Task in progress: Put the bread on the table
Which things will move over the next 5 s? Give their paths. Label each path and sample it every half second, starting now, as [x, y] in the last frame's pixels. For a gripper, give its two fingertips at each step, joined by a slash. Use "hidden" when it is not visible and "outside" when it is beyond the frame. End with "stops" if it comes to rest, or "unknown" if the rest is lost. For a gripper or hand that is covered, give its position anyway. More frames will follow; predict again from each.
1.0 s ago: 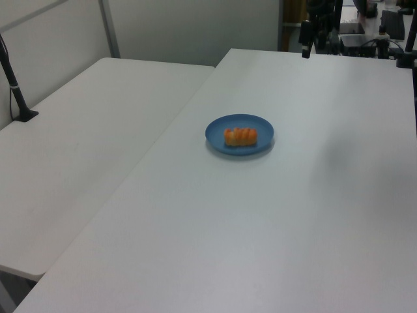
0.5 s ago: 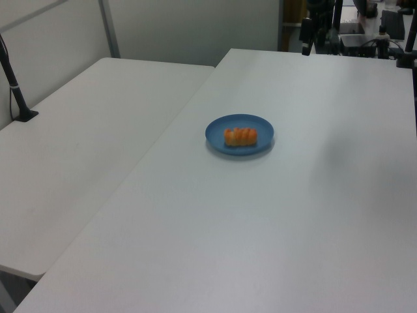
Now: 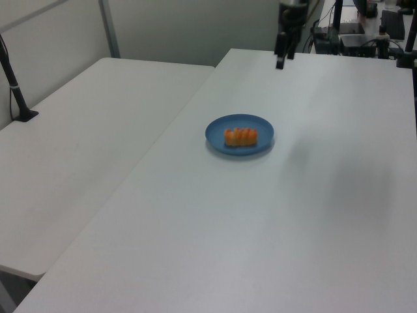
golden bread roll: [240, 137] [240, 137] [240, 137] [240, 137] [238, 133] [239, 102] [271, 60] [304, 59] [326, 81] [328, 96] [329, 105]
gripper: [289, 60]/[280, 69] [255, 101]/[246, 113] [244, 123]/[237, 136] [243, 132]/[238, 143] [239, 135]/[238, 137] [237, 103]/[235, 105] [271, 56]/[270, 57] [307, 60]/[305, 62] [327, 83]/[326, 85] [329, 98]/[327, 100] [330, 107]/[328, 109]

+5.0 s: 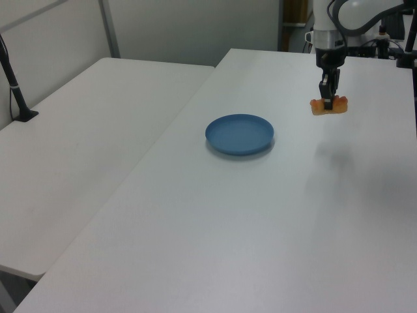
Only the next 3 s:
golden bread roll: [329, 106] [330, 115] [332, 129] [333, 139] [336, 141] [338, 144] [339, 144]
gripper: [330, 107]/[328, 109] [331, 116]/[330, 118] [333, 130]/[331, 133] [334, 139]/[332, 142] [337, 140]/[332, 152] [338, 139]/[331, 154] [331, 127]/[322, 143]

